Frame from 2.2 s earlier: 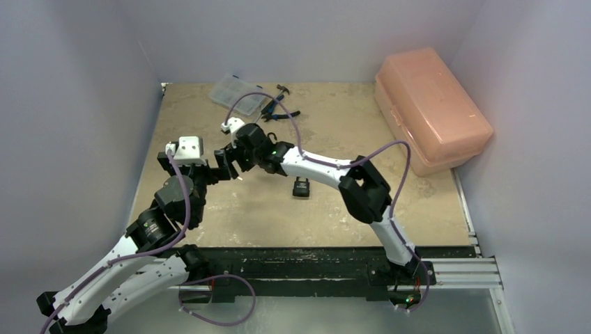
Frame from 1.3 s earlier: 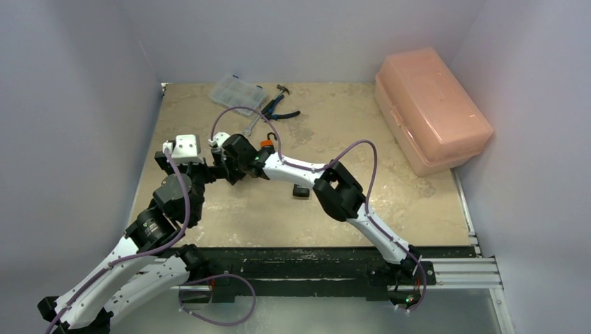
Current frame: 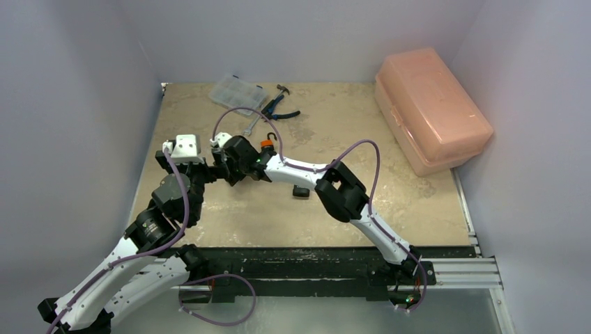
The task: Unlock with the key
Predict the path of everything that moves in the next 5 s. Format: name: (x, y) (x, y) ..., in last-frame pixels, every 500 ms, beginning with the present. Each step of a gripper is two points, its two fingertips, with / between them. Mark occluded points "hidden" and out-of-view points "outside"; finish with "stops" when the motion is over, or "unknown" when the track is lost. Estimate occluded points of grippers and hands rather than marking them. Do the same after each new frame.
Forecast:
black-headed key: hidden hidden hidden hidden hidden (236, 180) (236, 181) hidden hidden hidden (260, 175)
robot's right gripper: (226, 179)/(236, 169) (221, 183)/(229, 170) (224, 181)/(229, 173) (234, 184)/(240, 179) (231, 192)/(244, 183) (227, 178)/(242, 169) (226, 179)/(239, 170) (225, 179)/(236, 172) (225, 179)/(232, 174) (229, 180)/(235, 176) (241, 181)/(247, 178)

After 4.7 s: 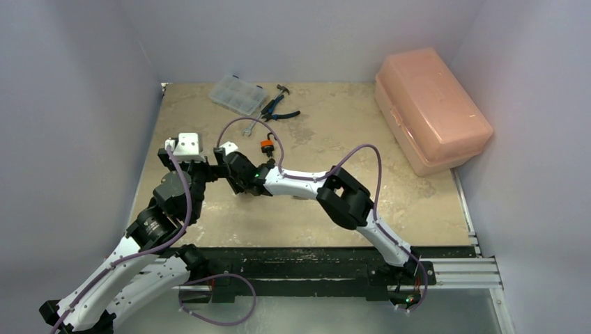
black-headed key: hidden (263, 175) (300, 168) (324, 163) (326, 164) (327, 164) (328, 163) (319, 174) (307, 188) (297, 202) (302, 204)
robot's left gripper: (189, 148)/(223, 148) (205, 146)/(238, 149) (251, 157)/(277, 161) (294, 166)/(312, 176) (312, 172)/(325, 181) (322, 168)/(330, 174) (325, 168)/(326, 168) (316, 173)/(317, 173) (298, 195)/(299, 196) (287, 206)/(288, 208) (291, 209)/(292, 211)
robot's right gripper: (234, 184)/(241, 180) (258, 165)/(265, 163) (302, 159)/(308, 162) (324, 152)/(329, 156) (326, 153)/(330, 158) (328, 154)/(332, 159) (329, 154)/(333, 159) (321, 154)/(340, 155) (310, 188)/(319, 166) (312, 213)/(308, 188) (309, 211)/(305, 195)

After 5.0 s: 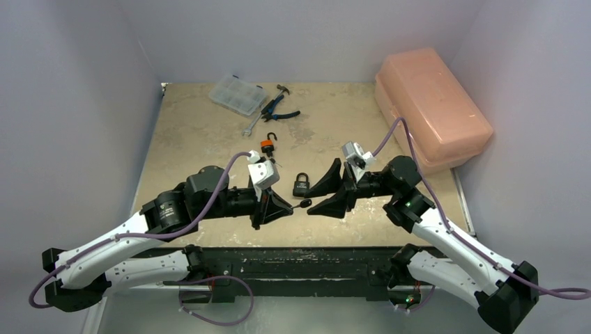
black-headed key: (302, 204) (304, 204) (304, 205) (304, 205) (305, 180) (328, 164) (348, 161) (353, 164) stops
robot's left gripper: (292, 209)/(293, 210) (295, 209)/(295, 210) (295, 208)/(295, 209) (294, 207)/(295, 209) (286, 188)/(300, 216) (268, 175)/(295, 189) (282, 184)/(307, 195) (292, 179)/(314, 187) (293, 182)/(311, 189) stops
robot's right gripper: (308, 210)/(305, 195) (306, 210)/(303, 196) (305, 206)/(303, 200) (304, 205)/(304, 204) (305, 186)/(306, 185) (333, 166)/(333, 166) (351, 164)/(352, 164) (355, 169)/(355, 169) stops

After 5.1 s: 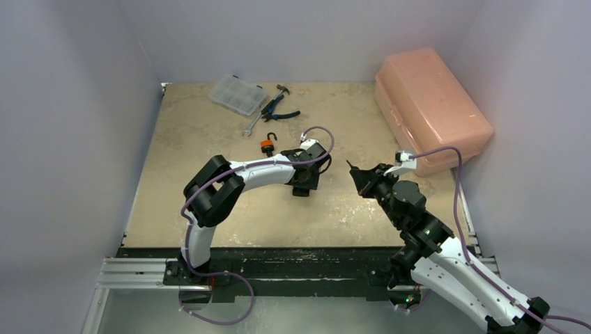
black padlock: (301, 185) (298, 184) (293, 180) (286, 174) (277, 175) (270, 174) (264, 183) (259, 193) stops
black-headed key: (352, 167) (352, 169) (350, 170) (333, 170) (312, 178) (295, 186) (288, 189) (282, 196) (278, 202) stops
robot's left gripper: (294, 182)/(309, 185) (290, 186)/(305, 187) (285, 175)/(300, 171) (283, 172)/(293, 163) (276, 175)/(281, 162) (271, 173)/(273, 160) (264, 184)/(265, 171) (260, 197)/(261, 184) stops
robot's right gripper: (353, 170)/(353, 170) (354, 173)/(354, 173) (352, 173)/(353, 173) (335, 173)/(335, 173) (314, 181)/(315, 181) (297, 189)/(298, 189) (289, 190)/(289, 190) (284, 196)/(284, 196) (278, 204)/(278, 204) (275, 203)/(275, 202) (273, 203)/(273, 203)

